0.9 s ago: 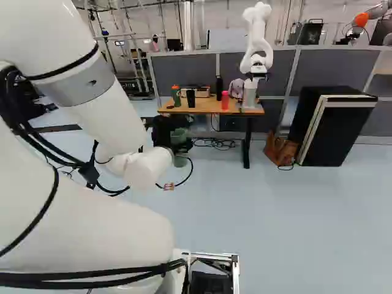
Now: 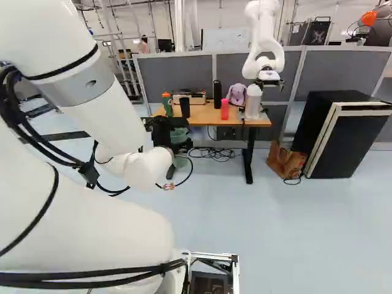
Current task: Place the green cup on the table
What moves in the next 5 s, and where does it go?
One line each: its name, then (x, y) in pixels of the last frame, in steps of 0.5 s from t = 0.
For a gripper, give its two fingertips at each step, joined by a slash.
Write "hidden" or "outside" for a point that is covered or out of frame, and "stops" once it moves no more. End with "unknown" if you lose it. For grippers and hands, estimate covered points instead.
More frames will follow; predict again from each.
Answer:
green cup: (179, 148) (179, 148) (179, 148) (180, 139) (182, 128) (186, 123) (191, 118) (194, 118) (197, 118) (200, 119) (200, 124)
left gripper: (190, 142)/(171, 140) (190, 142)/(171, 140) (190, 142)/(171, 140) (191, 134)/(173, 132) (193, 124)/(175, 122) (196, 119)/(180, 117) (200, 115)/(185, 113) (203, 115)/(188, 113) (206, 115)/(191, 114) (208, 116)/(194, 115) (208, 121)/(194, 119)
right gripper: (262, 91)/(281, 91) (273, 106)/(300, 106) (285, 119)/(316, 119) (288, 121)/(319, 121) stops

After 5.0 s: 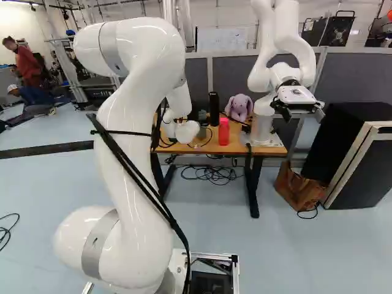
left gripper: (208, 121)/(194, 119) (208, 123)/(194, 121) (211, 123)/(189, 120) (209, 121)/(186, 119) (206, 123)/(181, 121) (202, 127)/(175, 124) (200, 132)/(170, 129) (200, 132)/(170, 129) (199, 135)/(168, 131) (199, 139)/(167, 136) (198, 143)/(166, 139)

